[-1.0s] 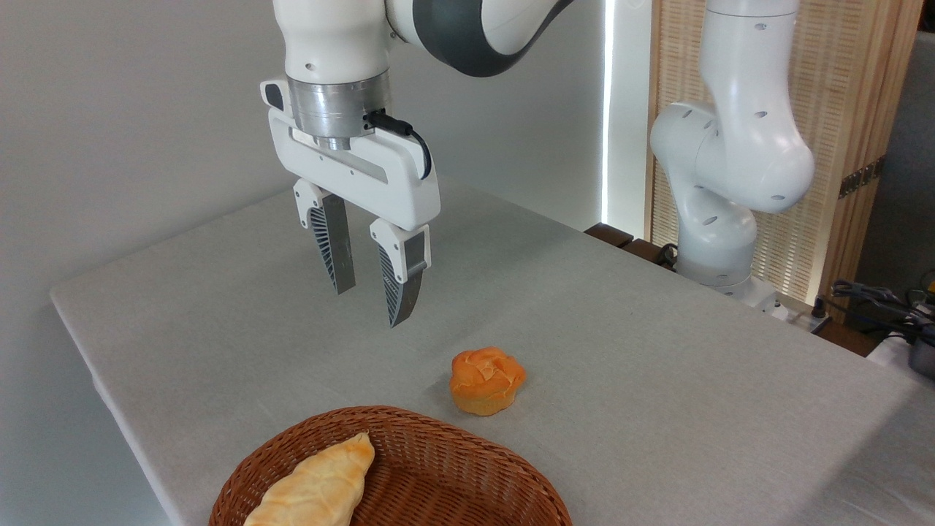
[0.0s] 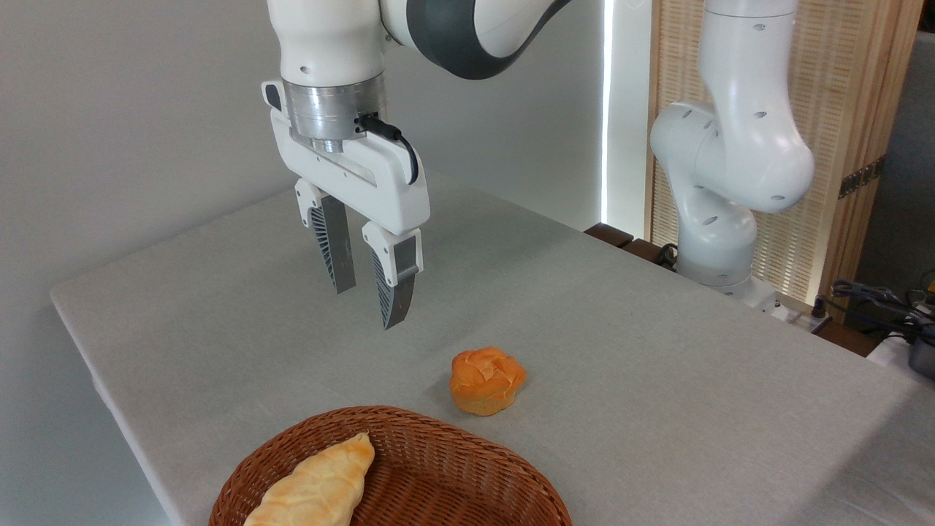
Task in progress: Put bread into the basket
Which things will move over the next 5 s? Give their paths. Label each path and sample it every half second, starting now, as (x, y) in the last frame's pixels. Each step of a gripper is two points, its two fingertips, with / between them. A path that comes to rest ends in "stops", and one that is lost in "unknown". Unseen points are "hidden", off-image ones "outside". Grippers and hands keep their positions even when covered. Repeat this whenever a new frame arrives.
round orange bread roll: (486, 380) (486, 380) (486, 380) (482, 378) (456, 369) (422, 364) (368, 378) (366, 400) (372, 433) (378, 466) (383, 492)
robot gripper: (345, 291)/(392, 327) (397, 304)/(449, 336) (459, 364)/(508, 392) (462, 367)/(510, 396) (439, 356)/(476, 379) (407, 350)/(436, 368) (349, 363)/(386, 386) (343, 373)/(387, 401) (348, 345)/(394, 375) (354, 316)/(402, 348) (358, 294)/(408, 327)

